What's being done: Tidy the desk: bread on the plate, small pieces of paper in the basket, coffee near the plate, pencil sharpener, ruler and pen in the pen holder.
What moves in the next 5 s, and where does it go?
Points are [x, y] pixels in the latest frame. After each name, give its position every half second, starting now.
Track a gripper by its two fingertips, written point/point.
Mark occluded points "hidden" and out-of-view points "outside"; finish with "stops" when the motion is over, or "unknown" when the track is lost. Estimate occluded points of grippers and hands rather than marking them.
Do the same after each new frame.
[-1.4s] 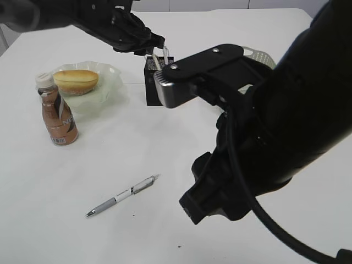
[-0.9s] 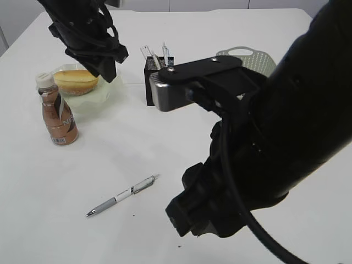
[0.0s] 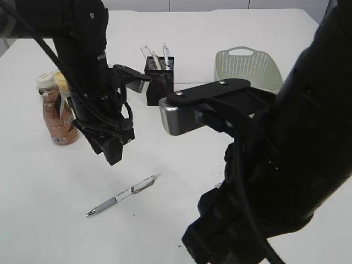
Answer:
grey and white pen: [123, 195] [123, 195] [123, 195] [123, 195] [123, 195] [124, 196] [125, 197] [125, 198] [132, 188] [136, 172] [132, 144]
robot's left gripper: [104, 152]/[116, 161] [117, 158]/[130, 170] [121, 177]/[132, 191] [126, 181]/[137, 194] [125, 189]/[135, 203] [125, 192]/[134, 205] [127, 195]/[134, 204] [129, 202]/[131, 204] [139, 197]/[141, 199] [142, 180]/[145, 182] [145, 152]/[148, 154]
robot's right gripper: [213, 263]/[241, 238] [214, 258]/[241, 233] [214, 258]/[241, 232] [217, 252]/[243, 227] [218, 252]/[243, 226] [219, 253]/[245, 227] [221, 254]/[247, 228] [223, 253]/[248, 227] [223, 252]/[248, 227] [214, 240]/[240, 215] [209, 233]/[235, 209]

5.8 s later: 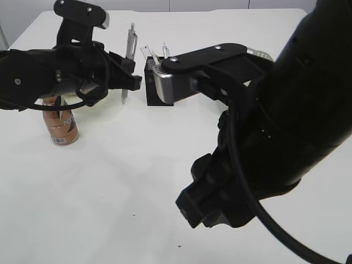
grey and white pen: [129, 64] [135, 24] [151, 24] [154, 36] [155, 50] [156, 57] hidden [153, 74] stops
robot's left gripper: [131, 69]/[135, 70] [139, 27]/[143, 28] [152, 18]/[156, 18] [157, 30]/[160, 30] [157, 46]/[160, 46] [160, 53]/[163, 53] [157, 56]/[168, 57] [153, 56]/[165, 57] [137, 38]/[149, 40] [124, 14]/[136, 16] outside
robot's right gripper: [203, 220]/[229, 197] [203, 212]/[229, 190] [204, 205]/[229, 183] [205, 201]/[229, 179] [203, 196]/[228, 174] [200, 191]/[224, 170] [200, 191]/[224, 169] [200, 191]/[224, 169] [202, 187]/[226, 166] [205, 142]/[230, 121] [216, 137]/[243, 118]

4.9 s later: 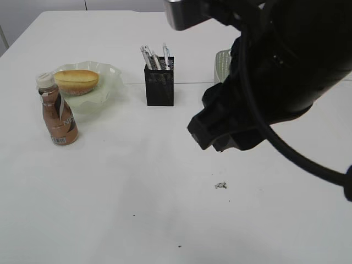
robot's right gripper: [215, 141]/[241, 121] [202, 81]/[232, 64] [261, 0]/outside outside stops

